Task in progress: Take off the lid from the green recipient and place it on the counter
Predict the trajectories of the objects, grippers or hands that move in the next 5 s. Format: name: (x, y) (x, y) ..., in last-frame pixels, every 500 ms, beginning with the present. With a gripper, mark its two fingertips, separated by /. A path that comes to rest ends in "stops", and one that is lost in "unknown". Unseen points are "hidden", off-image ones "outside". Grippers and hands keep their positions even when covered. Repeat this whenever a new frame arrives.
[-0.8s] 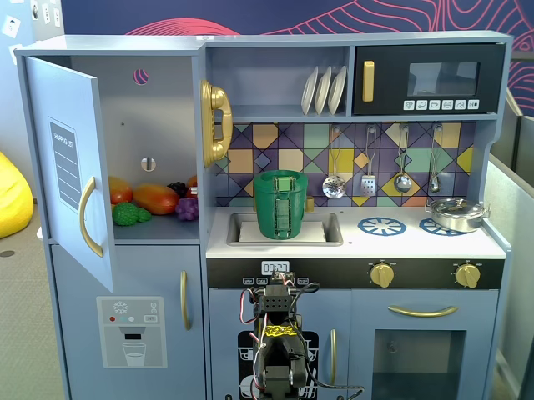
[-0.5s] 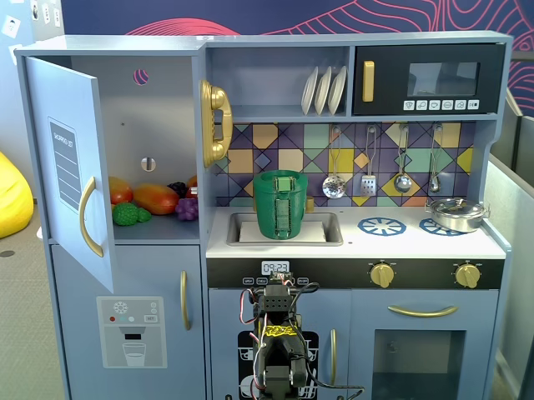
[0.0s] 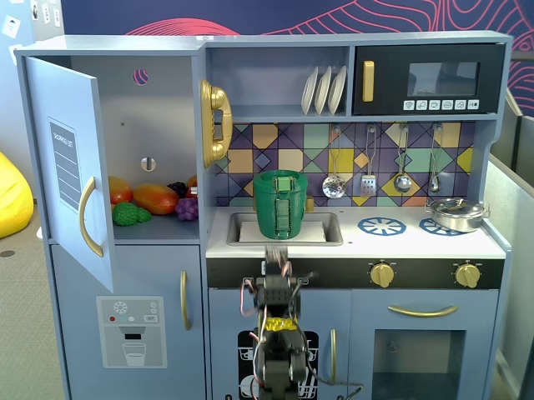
green round lid: (280, 180) (280, 180) (280, 180) (280, 180) (280, 180) (288, 182) (324, 192) (360, 203) (389, 213) (388, 225) (388, 230)
black robot gripper: (272, 287)/(285, 287) (271, 247)/(289, 247) (271, 207)/(293, 207) (271, 183)/(294, 183) (274, 183)/(292, 183) (283, 185)/(297, 185) (316, 194)/(330, 196) (349, 204)/(363, 206) (375, 213)/(389, 216) (374, 224)/(390, 228) (360, 224)/(378, 229)

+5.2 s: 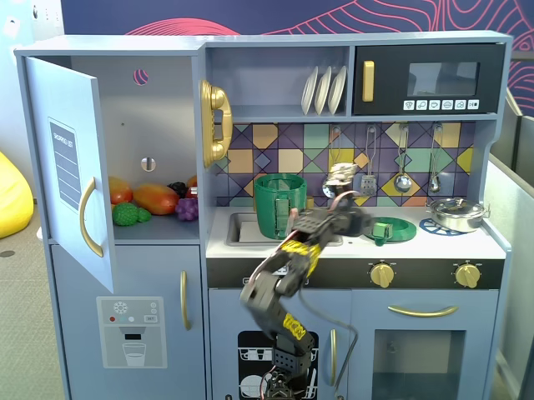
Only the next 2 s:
black robot gripper: (352, 222)/(370, 226) (294, 294)/(310, 298) (281, 305)/(292, 307) (275, 310)/(285, 310) (275, 310)/(285, 310)

